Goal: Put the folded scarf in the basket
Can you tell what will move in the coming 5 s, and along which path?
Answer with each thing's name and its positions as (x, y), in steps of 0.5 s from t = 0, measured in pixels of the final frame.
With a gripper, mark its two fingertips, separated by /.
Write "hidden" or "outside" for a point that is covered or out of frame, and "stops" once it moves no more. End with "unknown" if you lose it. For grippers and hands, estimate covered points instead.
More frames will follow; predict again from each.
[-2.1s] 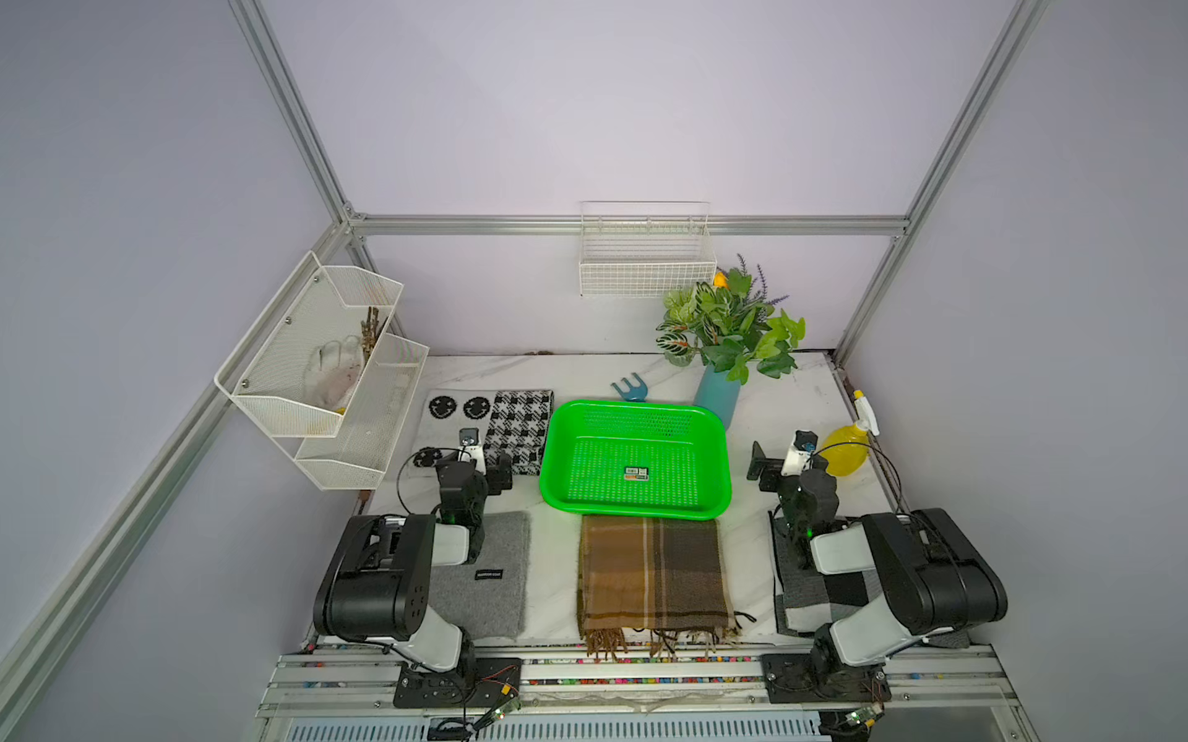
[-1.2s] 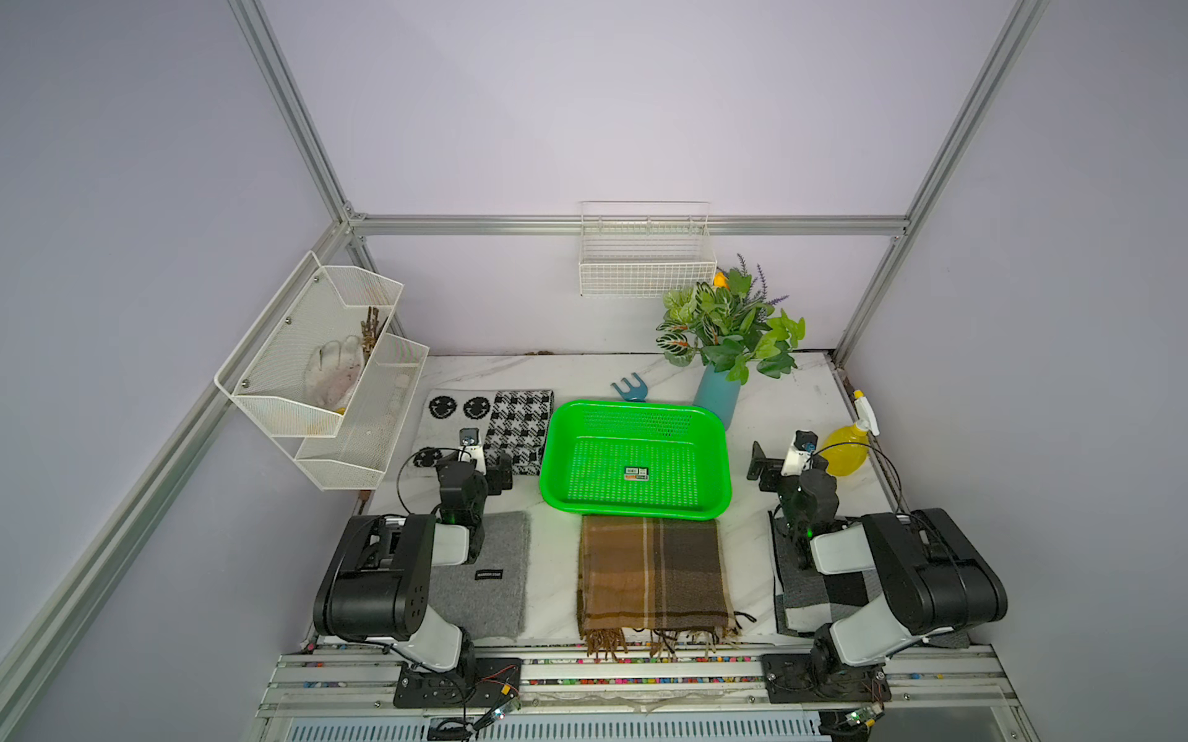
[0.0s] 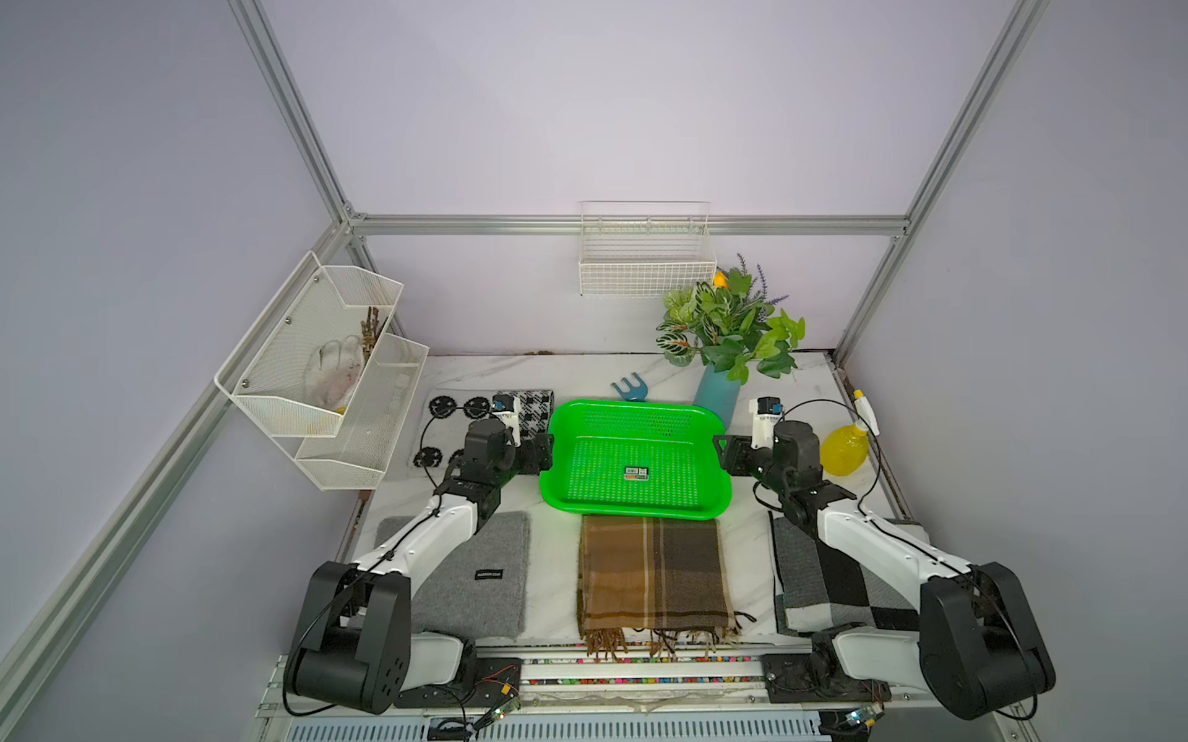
robot's left gripper: (518, 438)/(553, 437) (534, 448)/(559, 447) (548, 461)/(563, 459) (557, 468)/(571, 467) (547, 462)/(572, 462) (533, 472)/(561, 471) (563, 535)/(588, 539) (574, 562)/(601, 567) (585, 563)/(612, 569) (597, 565)/(618, 570) (614, 572)/(617, 573)
robot's right gripper: (714, 438)/(734, 439) (712, 457)/(724, 458) (714, 453)/(723, 454) (720, 452)/(729, 453) (718, 441)/(742, 443) (727, 455)/(755, 456) (711, 505)/(738, 503) (700, 549)/(727, 548) (694, 572)/(723, 571) (680, 574)/(708, 572) (681, 579)/(692, 578)

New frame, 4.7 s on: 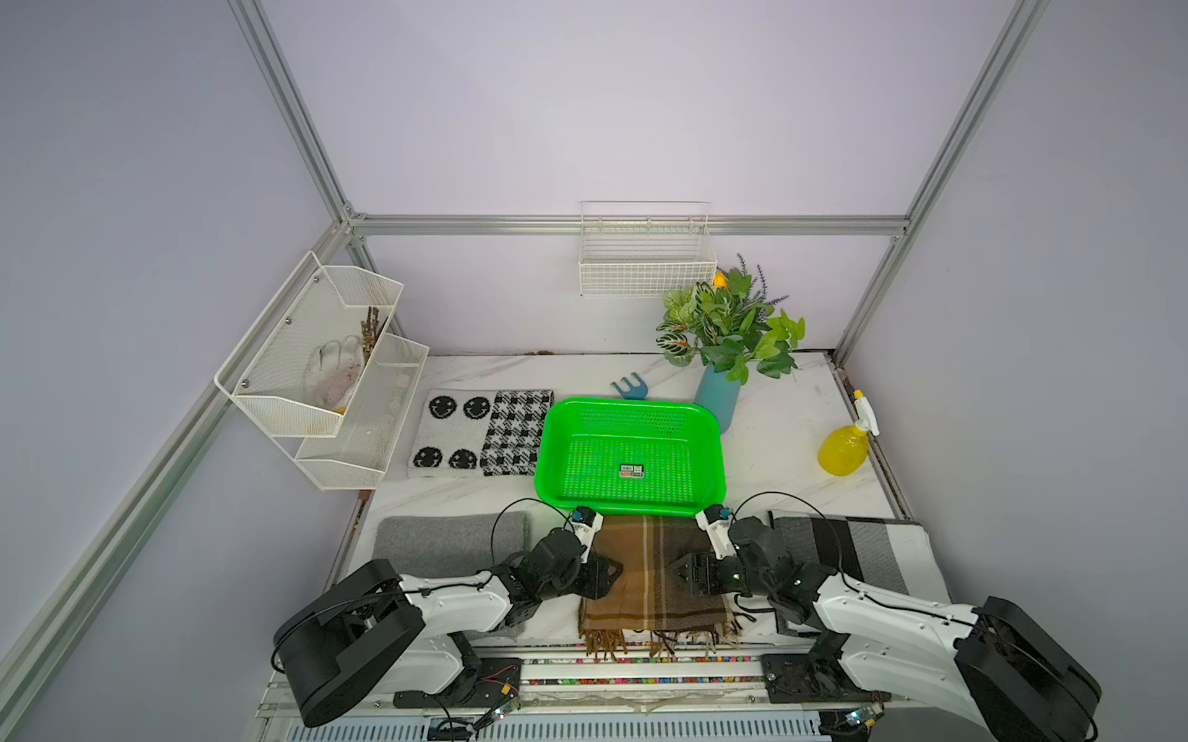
brown plaid fringed scarf: (653, 579) (656, 584) (660, 568) (665, 535) (633, 469) (635, 444) (634, 453) stops
robot's left gripper: (606, 567)/(622, 571) (620, 574)/(622, 574) (637, 574)/(639, 575) (641, 522)/(643, 523) (607, 444)/(609, 444) (609, 417)/(611, 417) (614, 435)/(616, 434) (609, 446)/(611, 445) (599, 454)/(603, 453) (592, 456)/(602, 455) (588, 448)/(601, 448)
robot's right gripper: (668, 572)/(692, 570) (686, 580)/(690, 580) (684, 564)/(687, 563) (686, 523)/(689, 522) (656, 458)/(659, 457) (657, 428)/(661, 428) (651, 444)/(655, 444) (658, 454)/(661, 454) (661, 460)/(674, 458) (665, 462)/(684, 459) (668, 455)/(689, 451)

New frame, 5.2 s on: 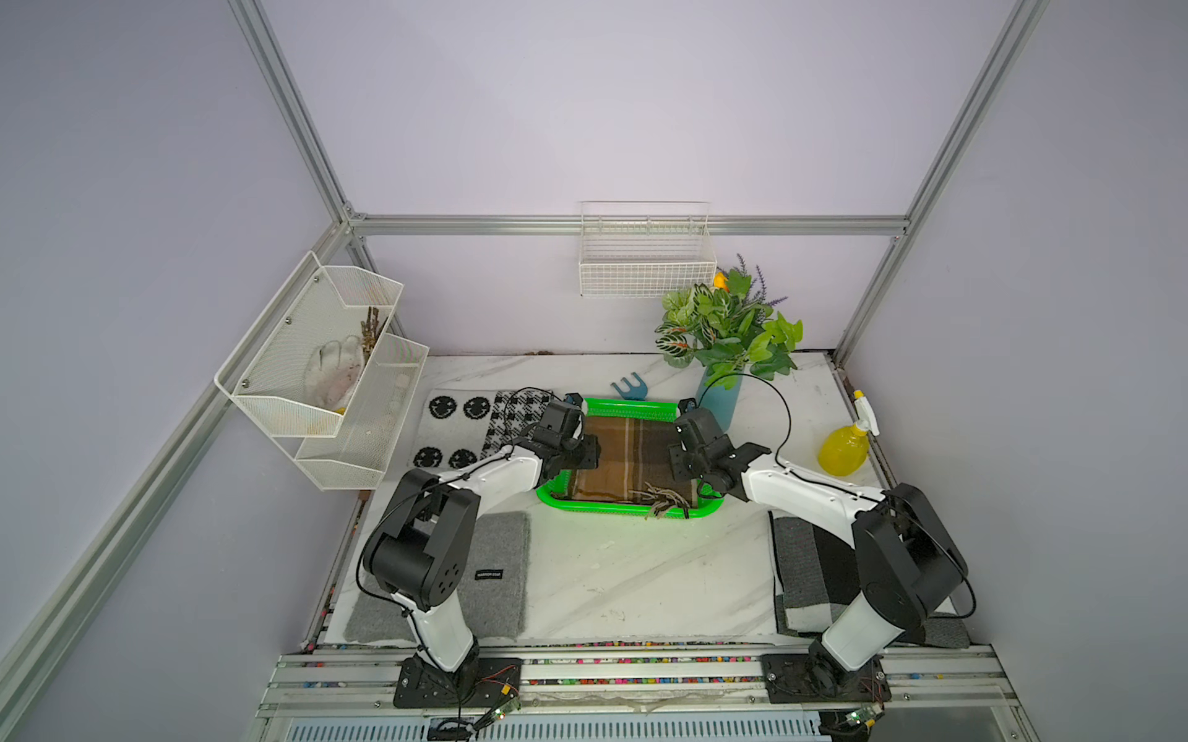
black, gray and white checked scarf: (861, 581) (861, 581) (861, 581) (861, 581) (861, 581) (861, 581) (861, 581) (841, 581) (784, 582) (740, 582) (696, 580)
robot's left gripper: (586, 449)/(601, 449) (577, 431)/(594, 432) (682, 494)/(699, 505) (740, 556)/(771, 581) (760, 554)/(796, 574) (768, 548)/(803, 564) (787, 570)/(806, 578) (771, 574)/(773, 575) (717, 579)/(718, 580) (670, 579)/(671, 579) (619, 575)/(620, 575)
robot's right gripper: (672, 456)/(694, 451) (682, 458)/(705, 454) (723, 441)/(747, 439) (770, 433)/(800, 435) (772, 443)/(802, 444) (774, 442)/(804, 442) (772, 442)/(801, 441) (769, 442)/(798, 441) (746, 454)/(772, 451) (726, 470)/(751, 469) (715, 484)/(740, 484)

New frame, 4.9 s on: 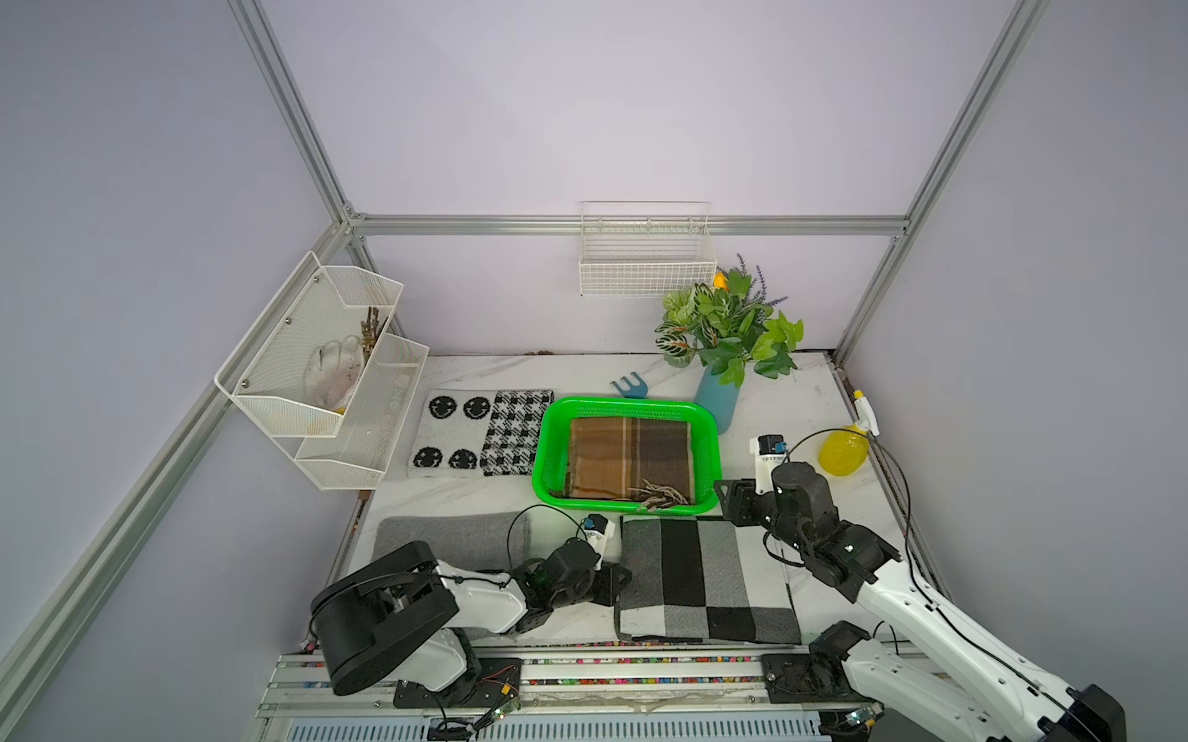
black, gray and white checked scarf: (702, 581) (659, 579) stops
robot's left gripper: (628, 575)/(629, 575) (588, 565)/(589, 565) (602, 563)/(603, 563) (594, 572)/(601, 573) (587, 562)/(609, 566) (598, 555)/(621, 561) (601, 557)/(623, 563) (593, 560)/(618, 566) (586, 560)/(616, 565) (599, 557)/(625, 562) (625, 569)/(629, 570)
robot's right gripper: (716, 483)/(741, 482) (713, 521)/(739, 521) (713, 541)/(747, 544) (718, 559)/(753, 565) (714, 559)/(752, 566) (713, 560)/(751, 567) (700, 558)/(728, 562) (695, 562)/(701, 563) stops

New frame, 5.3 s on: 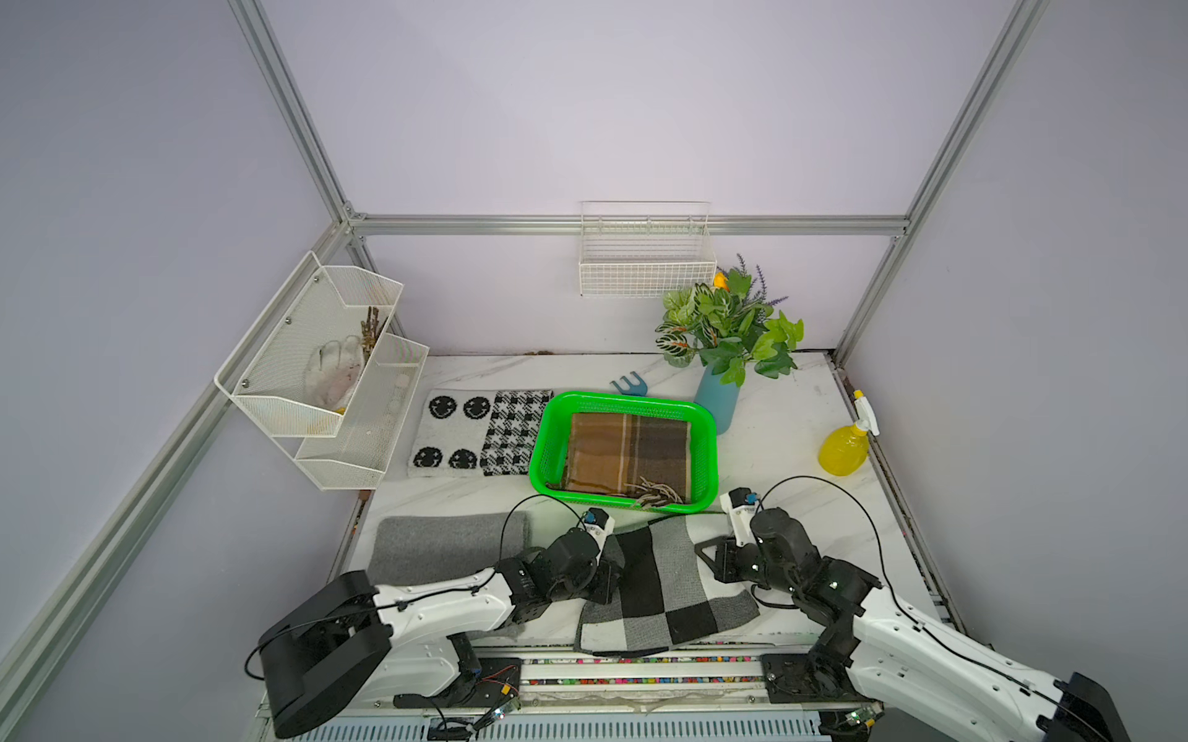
black, gray and white checked scarf: (666, 582) (655, 523) (631, 456) stops
robot's left gripper: (620, 573)/(624, 575) (622, 501)/(627, 502) (598, 429)/(602, 429) (599, 424)/(603, 423) (595, 436)/(599, 435) (583, 436)/(599, 435) (579, 414)/(598, 413) (596, 430)/(614, 431) (573, 435)/(591, 434) (521, 447)/(543, 444) (505, 501)/(526, 494)
robot's right gripper: (697, 548)/(702, 547) (690, 495)/(694, 494) (667, 439)/(671, 438) (668, 438)/(673, 438) (669, 445)/(673, 445) (672, 448)/(689, 446) (669, 439)/(686, 436) (675, 453)/(683, 451) (696, 457)/(705, 456) (683, 452)/(699, 448) (598, 528)/(615, 515)

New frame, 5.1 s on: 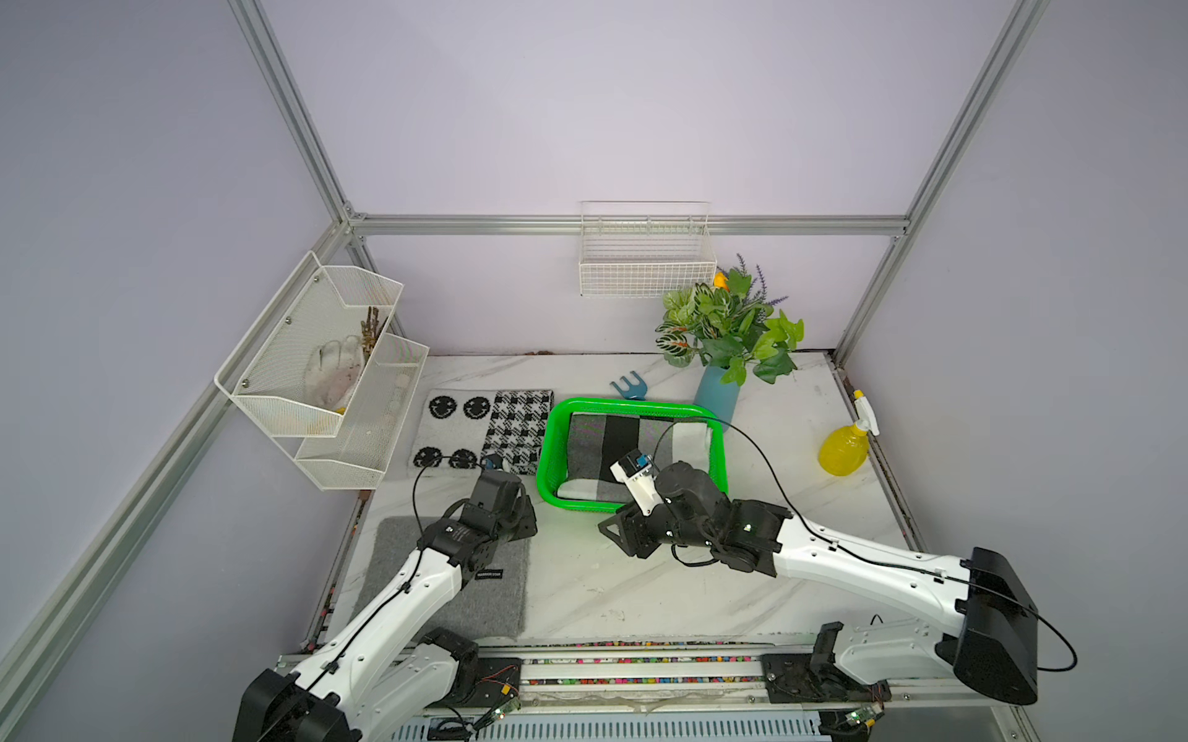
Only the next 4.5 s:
gray scarf with black label: (444, 577) (444, 577) (446, 577) (484, 565) (558, 563) (589, 569) stops
robot's left gripper: (511, 513)/(532, 508) (506, 557)/(531, 553) (514, 564)/(539, 563) (541, 559)/(544, 559) (641, 540)/(645, 540) (657, 551)/(680, 555) (601, 544)/(628, 547) (506, 555)/(543, 545) (509, 572)/(544, 560) (524, 570)/(556, 560)
robot's right gripper: (600, 528)/(616, 514) (620, 516)/(636, 502) (627, 508)/(644, 494) (648, 506)/(665, 492) (668, 519)/(687, 508) (677, 520)/(700, 511) (674, 529)/(698, 520) (661, 563)/(684, 553) (653, 565)/(675, 557) (639, 569)/(659, 561)

